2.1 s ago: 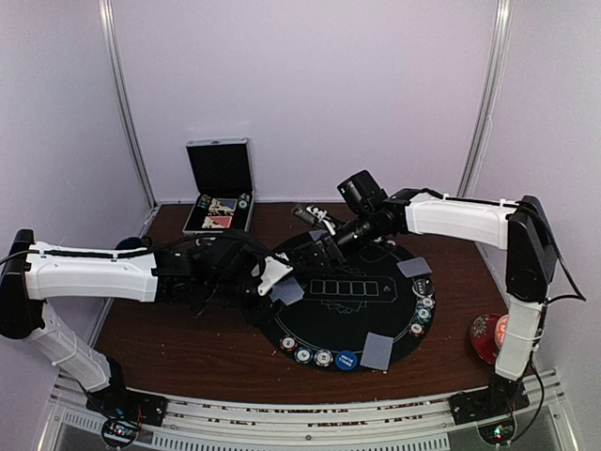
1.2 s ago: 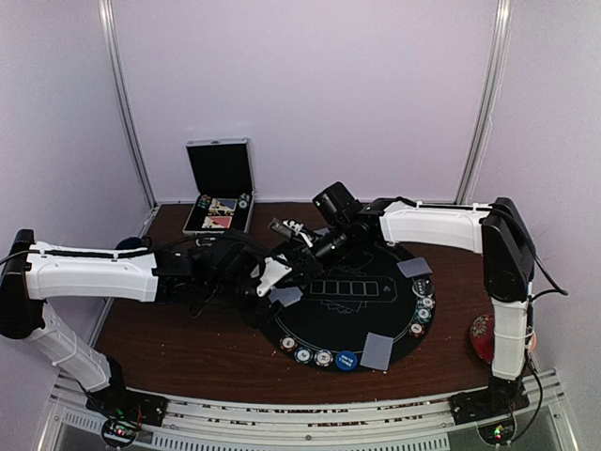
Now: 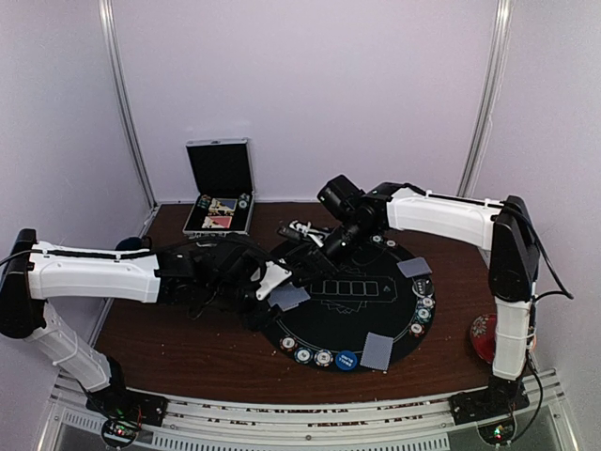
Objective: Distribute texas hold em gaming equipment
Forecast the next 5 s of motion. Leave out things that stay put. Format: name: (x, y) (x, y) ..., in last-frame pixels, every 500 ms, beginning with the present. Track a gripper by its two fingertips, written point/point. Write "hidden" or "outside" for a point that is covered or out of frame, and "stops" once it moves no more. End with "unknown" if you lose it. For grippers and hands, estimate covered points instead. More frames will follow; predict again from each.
blue-backed playing card: (292, 295) (308, 284) (323, 239) (324, 229) (325, 224) (325, 229) (323, 234) stops
right gripper: (292, 284)/(294, 287) (310, 273)/(312, 275) (336, 231)/(338, 235) (334, 225)/(335, 228) (333, 223)/(334, 226) (333, 228)/(334, 231) (330, 230)/(334, 234) (334, 224)/(340, 232) (338, 203)/(348, 214) (322, 226)/(335, 237) (299, 255)/(310, 267)

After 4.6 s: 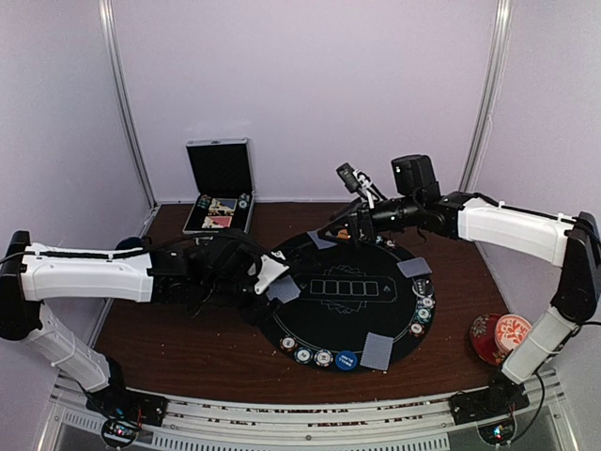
deck of blue-backed cards: (283, 290) (283, 287) (282, 287) (282, 288) (281, 290) (282, 290) (282, 288) (277, 283) (260, 275) (245, 274) (244, 276)
four of spades card: (283, 290) (283, 287) (283, 287) (283, 287) (290, 285) (294, 283) (322, 237) (325, 236) (318, 246) hidden hidden
clubs playing card: hidden hidden hidden hidden hidden (282, 290) (282, 288) (277, 283) (260, 275) (245, 274) (244, 276)
left gripper: (288, 267)/(278, 303) (288, 264)/(278, 300) (287, 264)/(278, 300) (287, 265)/(277, 301) (286, 266)/(277, 303) (287, 267)/(277, 303) (287, 265)/(277, 302) (286, 261)/(274, 297) (270, 251)/(258, 289) (251, 248)/(244, 288) (251, 251)/(243, 291)
right gripper: (317, 233)/(332, 243) (294, 260)/(305, 273) (280, 272)/(287, 284) (277, 275)/(283, 283) (285, 276)/(288, 280) (291, 272)/(293, 275) (326, 227)/(328, 231) (327, 228)/(330, 231) (312, 248)/(316, 250) (303, 268)/(306, 269) (298, 281)/(302, 283)

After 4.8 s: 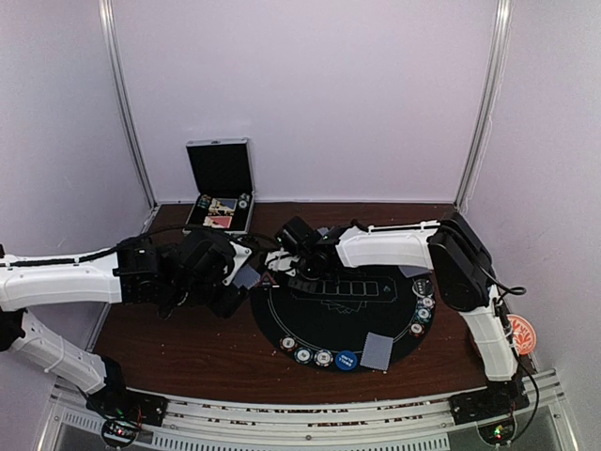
deck of blue-backed cards: (244, 276) (243, 276) (243, 276) (244, 276) (262, 268) (275, 270) (279, 275) (278, 279) stops
clubs playing card: (244, 276) (243, 276) (243, 276) (244, 276) (262, 268) (275, 270) (279, 275) (278, 279) stops
left gripper: (252, 251)/(243, 291) (250, 250)/(243, 291) (250, 250)/(243, 291) (251, 250)/(244, 291) (269, 241)/(259, 283) (284, 243)/(273, 284) (288, 246)/(278, 288) (287, 252)/(276, 292) (287, 254)/(276, 293) stops
right gripper: (300, 279)/(303, 281) (297, 283)/(301, 285) (295, 284)/(303, 286) (287, 279)/(305, 286) (301, 255)/(320, 266) (291, 252)/(305, 265) (277, 260)/(287, 273) (274, 261)/(283, 273) (273, 267)/(281, 279) (271, 277)/(281, 289) (273, 272)/(281, 282)

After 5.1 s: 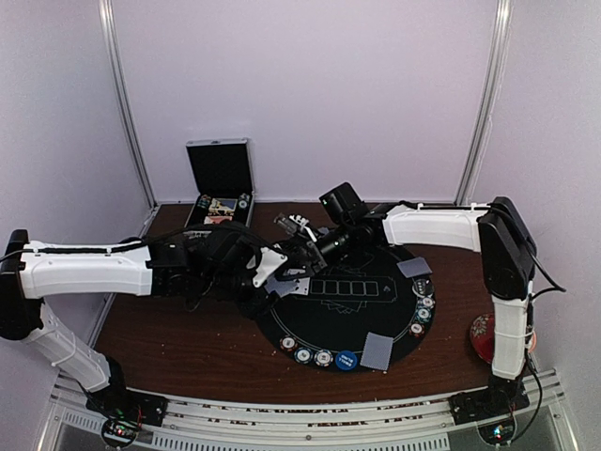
clubs playing card: (279, 284) (279, 287) (281, 282) (281, 283) (286, 283) (290, 280) (296, 275) (306, 264) hidden hidden hidden
right gripper: (273, 270)/(281, 280) (277, 272)/(283, 283) (268, 279)/(274, 287) (273, 274)/(278, 281) (280, 278)/(282, 281) (287, 273)/(289, 276) (297, 266)/(299, 269) (313, 255)/(315, 258) (319, 260)/(321, 262) (324, 264)/(328, 266) (322, 278)/(326, 280)

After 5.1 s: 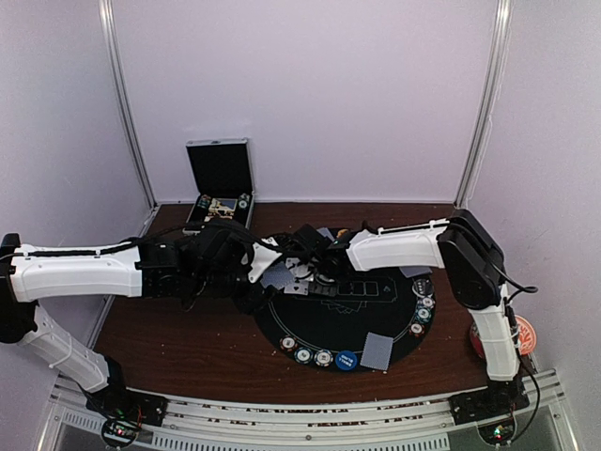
right gripper: (320, 283)/(324, 285) (320, 287)/(324, 288) (322, 288)/(326, 290) (321, 289)/(325, 291) (319, 289)/(326, 291) (316, 291)/(331, 293) (319, 286)/(340, 289) (320, 264)/(342, 271) (305, 257)/(323, 267) (282, 268)/(294, 279) (269, 274)/(275, 283)

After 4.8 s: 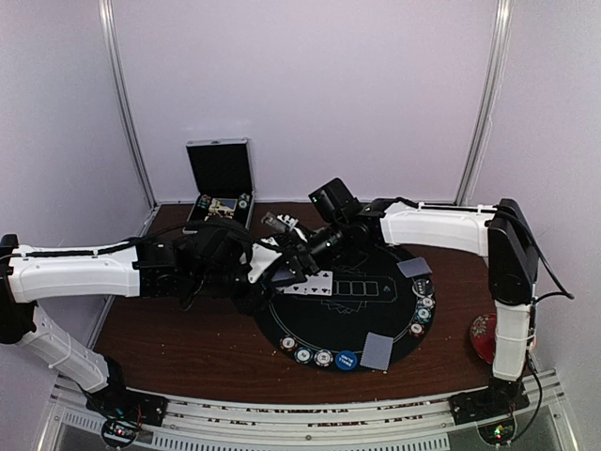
blue-backed playing card: (276, 276) (277, 278) (280, 279) (284, 281) (298, 271) (338, 239) hidden hidden hidden hidden hidden
right gripper: (269, 275)/(276, 286) (269, 273)/(273, 278) (275, 272)/(278, 275) (281, 272)/(283, 275) (299, 260)/(301, 263) (340, 231)/(343, 234) (343, 256)/(347, 258) (344, 275)/(347, 277) (342, 280)/(346, 282) (341, 283)/(344, 285) (339, 287)/(343, 289)

